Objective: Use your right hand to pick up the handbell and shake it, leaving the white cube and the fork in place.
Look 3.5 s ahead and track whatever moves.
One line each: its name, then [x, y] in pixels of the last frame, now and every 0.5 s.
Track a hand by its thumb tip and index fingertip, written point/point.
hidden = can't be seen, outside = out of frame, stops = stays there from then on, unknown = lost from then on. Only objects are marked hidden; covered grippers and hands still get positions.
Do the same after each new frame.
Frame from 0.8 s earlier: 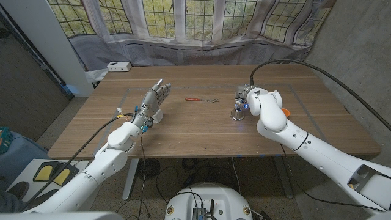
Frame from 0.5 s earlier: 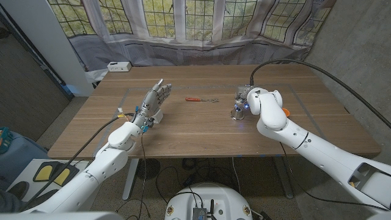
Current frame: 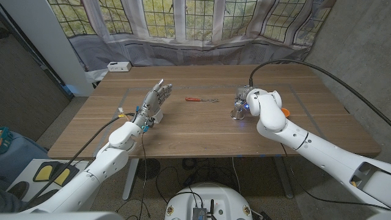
left robot hand: [162, 79]/[171, 84] [163, 80]/[172, 85] [164, 80]/[173, 85] [165, 79]/[173, 85] [168, 77]/[175, 83] [169, 76]/[176, 81] [169, 74]/[176, 80] [169, 72]/[177, 78]
right robot hand: [235, 108]/[236, 101] [234, 107]/[234, 97] [231, 104]/[232, 92] [228, 99]/[232, 85] [227, 91]/[234, 78] [229, 85]/[236, 72] [234, 80]/[239, 69] [239, 77]/[241, 66]

